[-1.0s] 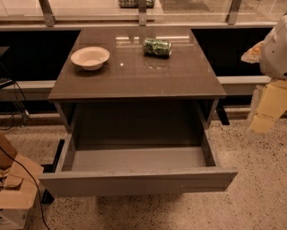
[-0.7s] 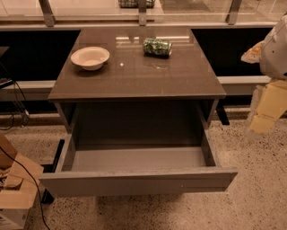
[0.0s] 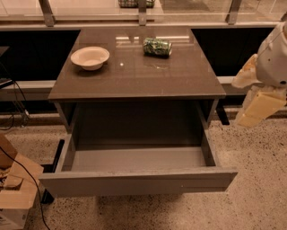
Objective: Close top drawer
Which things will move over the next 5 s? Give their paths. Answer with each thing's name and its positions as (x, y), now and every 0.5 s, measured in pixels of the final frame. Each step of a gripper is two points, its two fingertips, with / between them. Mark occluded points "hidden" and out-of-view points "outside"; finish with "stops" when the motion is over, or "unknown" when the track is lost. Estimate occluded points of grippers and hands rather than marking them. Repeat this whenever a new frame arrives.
grey top drawer: (139, 147) (139, 147) (139, 147) (139, 147) (139, 147) (139, 147) (139, 147) (138, 145) (138, 138) (138, 137) (137, 134)
robot gripper with yellow fingers: (233, 84)/(239, 124) (230, 127)/(234, 138) (228, 144)/(231, 150) (222, 151)/(225, 157) (209, 162)/(212, 169) (199, 178)/(202, 184) (191, 186)/(193, 192) (184, 187)/(186, 192) (183, 186)/(185, 192) (183, 184)/(184, 189) (180, 174)/(181, 179)

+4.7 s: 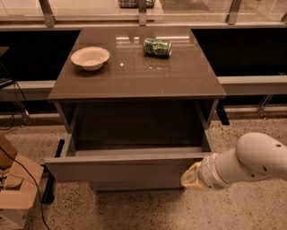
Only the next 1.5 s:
grey top drawer: (138, 137) (137, 132) (137, 127) (137, 121)
robot gripper with yellow fingers: (182, 181)/(183, 186) (179, 171)/(180, 175) (176, 159)/(177, 163) (173, 147)/(174, 151)

